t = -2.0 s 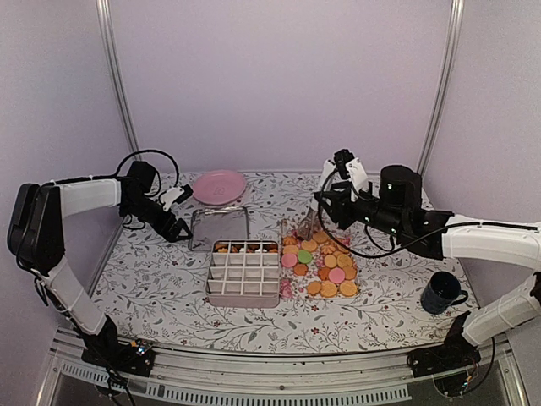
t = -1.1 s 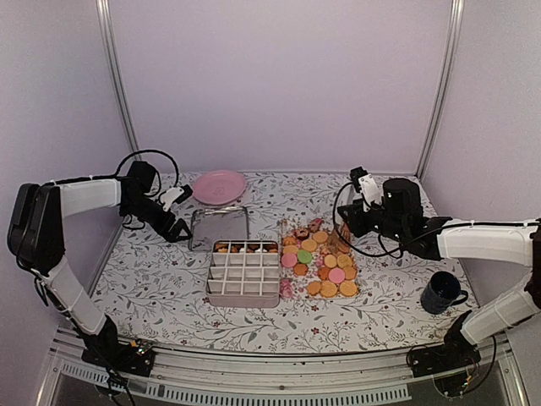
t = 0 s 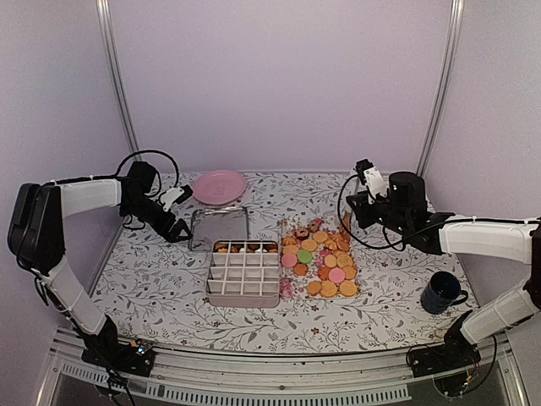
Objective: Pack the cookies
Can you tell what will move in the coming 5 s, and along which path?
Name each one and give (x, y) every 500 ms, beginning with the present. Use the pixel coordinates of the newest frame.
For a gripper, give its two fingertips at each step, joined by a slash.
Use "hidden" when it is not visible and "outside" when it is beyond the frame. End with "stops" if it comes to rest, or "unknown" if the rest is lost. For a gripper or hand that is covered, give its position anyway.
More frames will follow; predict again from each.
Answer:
metal tongs with white handle: (349, 211) (346, 219) (332, 219) (334, 222) (335, 223) (334, 217) (334, 209) (344, 217) (347, 220) stops
robot's right gripper: (348, 198)/(354, 196) (342, 204)/(352, 198) (329, 205)/(339, 199) (325, 209)/(334, 202) (324, 212)/(333, 205) (325, 199)/(332, 195) (330, 202)/(339, 196) (340, 211)/(350, 205) (344, 210)/(353, 205) (341, 212)/(351, 206) (347, 208)/(354, 204)

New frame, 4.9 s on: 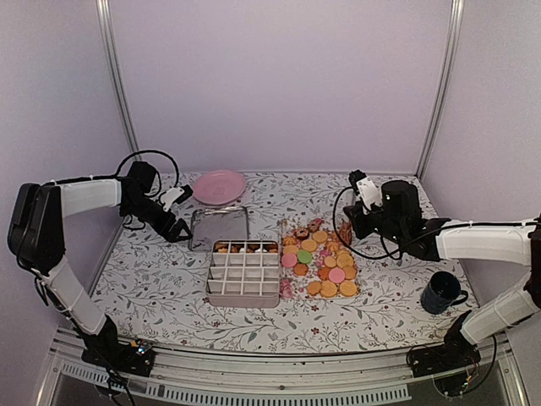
metal tongs with white handle: (348, 220) (347, 212) (345, 205) (280, 199) (234, 222) (225, 229) (225, 231) (245, 205) (287, 196) (317, 197) (337, 207)
orange swirl cookie: (344, 239) (342, 232) (339, 225) (273, 224) (231, 248) (222, 256) (219, 260) stops
robot's left gripper: (175, 222)/(191, 237) (175, 221)/(191, 235) (175, 220)/(191, 235) (173, 220)/(189, 234) (170, 225)/(186, 239) (166, 225)/(183, 240) (162, 231)/(180, 247) (160, 235)/(177, 251) (165, 224)/(181, 239) (173, 226)/(187, 241) (180, 229)/(194, 245)
robot's right gripper: (346, 209)/(353, 205) (348, 209)/(354, 205) (343, 193)/(348, 190) (281, 187)/(285, 182) (228, 212)/(232, 208) (223, 219)/(227, 215) (220, 221)/(229, 213) (244, 194)/(255, 184) (286, 183)/(297, 175) (318, 182)/(329, 176) (333, 190)/(344, 185)

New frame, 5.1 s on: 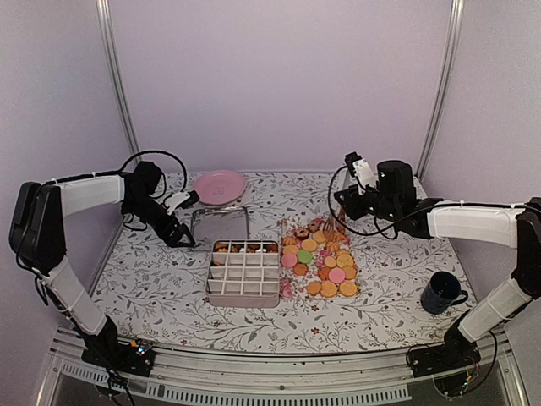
metal tongs with white handle: (340, 209) (343, 205) (343, 208) (344, 212) (344, 213) (332, 211) (262, 211) (231, 231) (230, 234) (230, 235) (235, 235)
orange swirl cookie: (336, 236) (336, 236) (336, 236) (336, 236) (336, 236) (327, 233) (262, 235) (234, 255) (236, 259) stops
robot's right gripper: (335, 194)/(346, 190) (340, 189)/(350, 185) (338, 194)/(348, 190) (341, 198)/(352, 194) (343, 203)/(352, 199) (335, 191)/(344, 186) (266, 185)/(274, 178) (234, 216)/(240, 208) (232, 225)/(239, 218) (232, 225)/(240, 216) (232, 223)/(242, 213)

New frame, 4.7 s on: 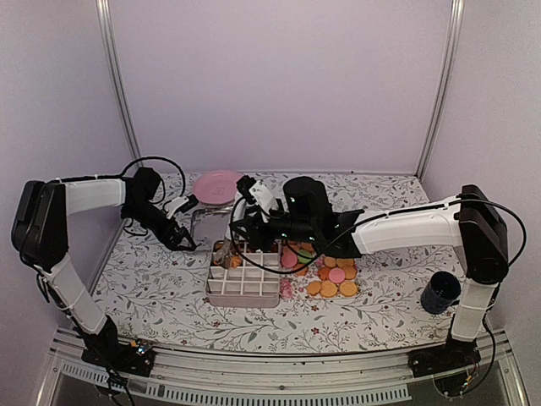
metal tongs with white handle: (230, 235) (238, 236) (270, 243) (293, 273) (309, 290) (319, 300) stops
robot's right gripper: (231, 225)/(241, 215) (234, 221)/(244, 210) (286, 168)/(296, 161) (303, 192)/(311, 187) (309, 234)/(316, 222) (312, 283)/(322, 276) (322, 296)/(328, 291) (322, 296)/(327, 293) (319, 296)/(326, 290) (316, 287)/(323, 281) (317, 298)/(323, 294)

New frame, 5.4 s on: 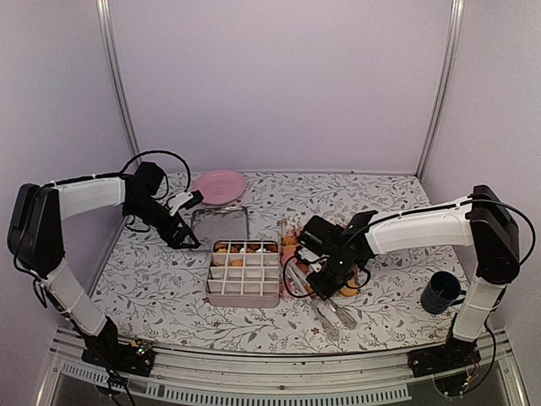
metal tongs with white handle: (322, 303) (284, 247) (246, 191) (233, 174) (230, 176) (229, 176) (230, 180) (238, 190) (243, 195) (246, 198) (249, 201)
robot's left gripper: (186, 229)/(198, 246) (193, 217)/(203, 231) (221, 204)/(219, 213) (228, 205)/(222, 210) (226, 209)/(223, 211) (226, 208)/(226, 208) (225, 216)/(225, 216) (232, 223)/(232, 223) (235, 232)/(235, 232) stops
robot's right gripper: (318, 293)/(319, 293) (283, 228)/(284, 228) (241, 179)/(241, 179) (235, 166)/(236, 166) (232, 166)/(232, 166) (233, 163)/(233, 163) (245, 172)/(259, 161) (277, 165)/(279, 156) (252, 178)/(255, 165) (252, 193)/(253, 180) (254, 191)/(255, 183)

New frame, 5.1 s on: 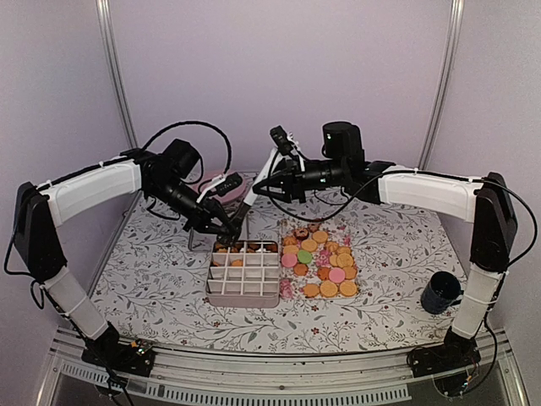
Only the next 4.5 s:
metal tongs with white handle: (249, 201) (273, 202) (300, 203) (322, 203) (328, 206) (336, 217) (340, 225) (341, 229) stops
robot's left gripper: (235, 233)/(235, 234) (227, 209)/(228, 229) (190, 202)/(204, 219) (177, 196)/(194, 213) (179, 199)/(195, 215) stops
robot's right gripper: (254, 190)/(255, 183) (272, 188)/(275, 182) (312, 192)/(320, 184) (320, 191)/(329, 184) (326, 191)/(336, 185) (333, 209)/(344, 203) (335, 210)/(346, 204) (338, 217)/(349, 210) (337, 220)/(347, 212) (336, 218)/(344, 212)

